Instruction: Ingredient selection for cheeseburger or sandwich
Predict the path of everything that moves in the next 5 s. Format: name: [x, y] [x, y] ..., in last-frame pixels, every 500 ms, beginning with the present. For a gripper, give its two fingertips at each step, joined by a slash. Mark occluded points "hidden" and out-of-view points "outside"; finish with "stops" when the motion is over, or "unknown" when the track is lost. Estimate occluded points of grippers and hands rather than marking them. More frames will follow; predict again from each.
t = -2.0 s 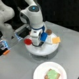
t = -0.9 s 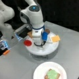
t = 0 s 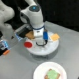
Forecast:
red tomato slice: [28, 45] [29, 46] [29, 47] [30, 48] [31, 48] [32, 49] stops
yellow cheese slice: [55, 37] [54, 36] [54, 35] [53, 34] [53, 34] [52, 34] [51, 33] stops
brown burger patty: [44, 31] hidden hidden hidden [38, 32] [37, 32] [37, 33] stops
brown bread slice: [31, 36] [30, 36] [29, 37] [29, 38] [29, 39] [28, 39] stops
gripper: [42, 45]/[42, 38] [42, 45]/[41, 38] [43, 45]/[41, 38] [43, 44]/[40, 38] [44, 44]/[40, 39] [44, 44]/[40, 39] [44, 44]/[40, 39] [44, 44]/[40, 39] [44, 44]/[40, 38] [44, 44]/[39, 38] [43, 43]/[39, 38]

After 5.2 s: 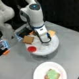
gripper: [43, 43]/[39, 37] [41, 41]/[39, 35] [38, 38]/[37, 31] [35, 38]/[37, 30] [33, 40]/[36, 31] [31, 39]/[36, 31] [28, 40]/[33, 30] [27, 44]/[32, 35] [25, 51]/[30, 41] [23, 55]/[29, 45] [24, 55]/[29, 45]

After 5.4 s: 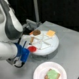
gripper: [26, 54]/[30, 44] [27, 56]/[32, 46] [27, 56]/[32, 47] [28, 57]/[32, 47] [27, 57]/[31, 48] [27, 55]/[31, 46] [28, 54]/[31, 45] [29, 52]/[32, 43] [29, 52]/[32, 43] [30, 52]/[33, 43] [30, 52]/[33, 43]

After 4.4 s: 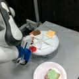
red tomato slice: [32, 49] [32, 49] [32, 49] [32, 48] [32, 48] [32, 46] [34, 43] [36, 40] [39, 39] [42, 41] [44, 43]
gripper: [29, 52]/[33, 43] [30, 52]/[33, 43] [30, 51]/[32, 44] [30, 48]/[31, 47] [30, 48]/[31, 47] [30, 47]/[30, 46] [31, 42]/[32, 42] [34, 39]/[35, 38] [36, 37]/[37, 37] [38, 39]/[38, 39] [42, 42]/[43, 42]

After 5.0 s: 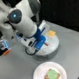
red tomato slice: [44, 43] [47, 46] [52, 52] [53, 57] [55, 62] [55, 66] [54, 69] [54, 71] [54, 72] stops
gripper: [42, 42]/[43, 42] [45, 45]/[45, 44] [49, 52]/[50, 51] [51, 56]/[51, 56] [51, 61]/[52, 60] [51, 66]/[52, 65] [50, 68]/[51, 67] [50, 71]/[51, 70] [51, 73]/[52, 72] stops

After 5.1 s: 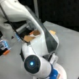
gripper: [51, 73]/[51, 72] [51, 73]/[51, 73] [50, 74]/[51, 73] [50, 74]/[51, 73] [49, 78]/[52, 69] [46, 78]/[52, 67] [44, 75]/[50, 63] [44, 68]/[50, 57] [40, 54]/[46, 46] [37, 46]/[44, 39] [36, 36]/[44, 30]

